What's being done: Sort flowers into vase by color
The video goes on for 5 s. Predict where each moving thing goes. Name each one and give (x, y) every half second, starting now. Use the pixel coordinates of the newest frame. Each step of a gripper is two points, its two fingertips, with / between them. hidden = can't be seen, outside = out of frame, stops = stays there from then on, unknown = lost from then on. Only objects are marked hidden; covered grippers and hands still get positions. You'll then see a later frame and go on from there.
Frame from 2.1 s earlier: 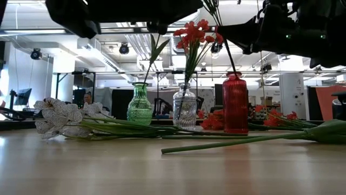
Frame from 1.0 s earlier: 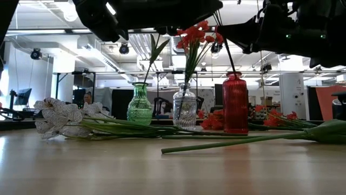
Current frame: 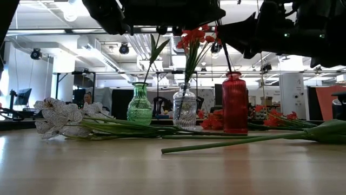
robot's left gripper: (221, 14)/(222, 13) (219, 19)/(221, 19) (219, 20)/(221, 19) (220, 22)/(221, 21) (220, 22)/(221, 21) (220, 22)/(221, 21) (218, 25)/(224, 22) (210, 34)/(222, 31) (207, 26)/(219, 21) (180, 3)/outside outside
robot's right gripper: (216, 30)/(216, 35) (218, 26)/(218, 34) (229, 3)/(227, 15) outside/(213, 1) outside (203, 1)/(205, 4) (204, 3)/(204, 3) (212, 0)/(212, 0) (218, 6)/(218, 6) (222, 14)/(222, 14) (226, 28)/(226, 28)

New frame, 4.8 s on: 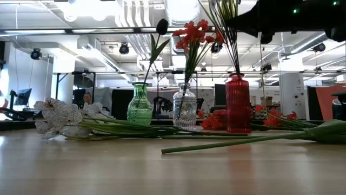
white flower bunch: (225, 28) (223, 31) (219, 36) stops
robot's right gripper: (226, 23)/(226, 23) (226, 30)/(227, 30) (221, 42)/(221, 42) (221, 43)/(221, 43) (220, 41)/(222, 43) (219, 40)/(223, 43) (220, 37)/(224, 41) (223, 39)/(227, 42) (228, 32)/(232, 36) (235, 32)/(241, 34) (248, 42)/(254, 44)

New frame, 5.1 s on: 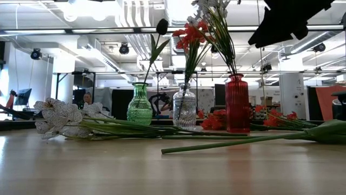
black tulip: (295, 135) (295, 135) (295, 135) (295, 135) (295, 135) (295, 135) (293, 119) (290, 91) (287, 62) hidden hidden
robot's left gripper: outside outside outside (220, 30)/(244, 12) (257, 116)/(286, 119) (252, 130)/(271, 134) (254, 142)/(255, 142) (258, 125)/(258, 125) (244, 71)/(244, 71) (186, 37)/(186, 37) outside
robot's right gripper: (249, 43)/(255, 46) (256, 38)/(259, 45) (302, 27)/(298, 41) outside outside outside outside outside outside outside/(333, 2) outside

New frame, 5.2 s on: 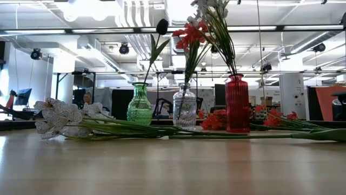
black tulip: hidden hidden hidden hidden hidden hidden hidden hidden (137, 12) (140, 19) (142, 25)

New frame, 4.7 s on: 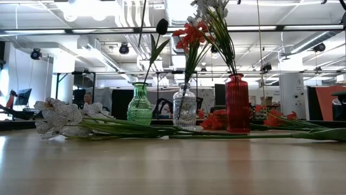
black tulip: (142, 23) (142, 27) (141, 29) (138, 28) (142, 31) (141, 34) (141, 40) (140, 46) (137, 54) (137, 58) (138, 59)
black tulip: (152, 60) (152, 60) (152, 60) (152, 60) (152, 60) (152, 60) (152, 60) (151, 60) (147, 62) stops
robot's right gripper: outside outside (137, 7)/(137, 7) outside (139, 8)/(139, 8) (137, 12)/(137, 12) (136, 18)/(136, 18) (138, 24)/(138, 24) (134, 38)/(134, 38) (133, 43)/(134, 43) (133, 44)/(134, 44)

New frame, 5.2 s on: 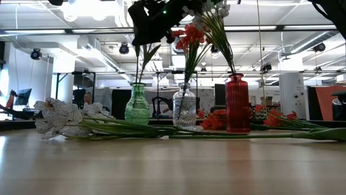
robot's left gripper: outside outside outside outside outside outside outside outside outside outside (107, 1)/outside
robot's right gripper: (134, 43)/(134, 43) (135, 41)/(138, 42) (134, 38)/(141, 41) (136, 36)/(145, 39) (140, 27)/(150, 32) (144, 11)/(154, 18) outside outside outside (268, 14)/(264, 22) (273, 37)/(267, 46)

